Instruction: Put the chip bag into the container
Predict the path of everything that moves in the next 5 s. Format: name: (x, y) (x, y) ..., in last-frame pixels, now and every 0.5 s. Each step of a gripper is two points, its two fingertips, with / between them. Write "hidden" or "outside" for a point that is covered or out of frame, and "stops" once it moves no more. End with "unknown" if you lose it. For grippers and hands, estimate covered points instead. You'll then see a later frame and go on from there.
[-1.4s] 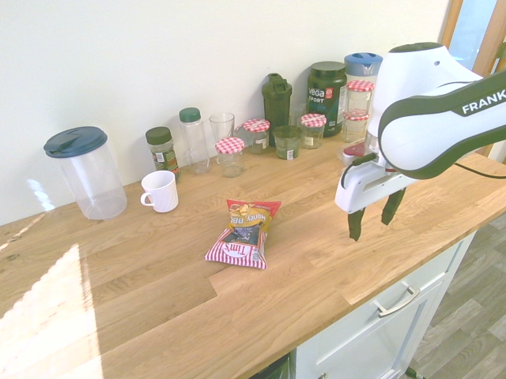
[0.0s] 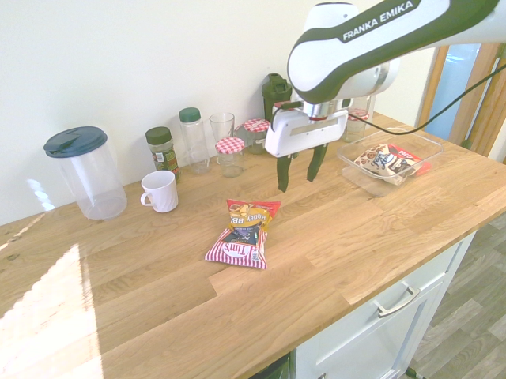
Tim's red striped chip bag: (243, 235) (242, 236) (241, 236) (240, 238) (241, 235) (241, 233) (279, 206) (373, 176) (412, 160) (409, 155) (403, 155)
Franka two-finger gripper: (283, 191)/(310, 181) (238, 218)/(268, 207) (233, 226)/(264, 212) (238, 228)/(257, 218) (240, 223)/(253, 214) (241, 217)/(249, 211) (280, 189)/(287, 183) (374, 162)/(381, 157) (414, 150)/(421, 146) (410, 146)/(417, 143) (402, 149)/(410, 146)

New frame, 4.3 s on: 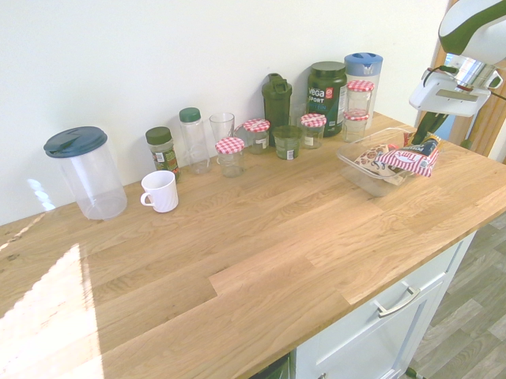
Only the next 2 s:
Tim's red striped chip bag: (411, 155) (405, 155) (404, 155) (401, 156) (399, 157)
Franka two-finger gripper: (414, 145)/(420, 142) (404, 148)/(412, 145) (399, 149)/(411, 146) (399, 137)/(416, 136) (398, 121)/(422, 119)

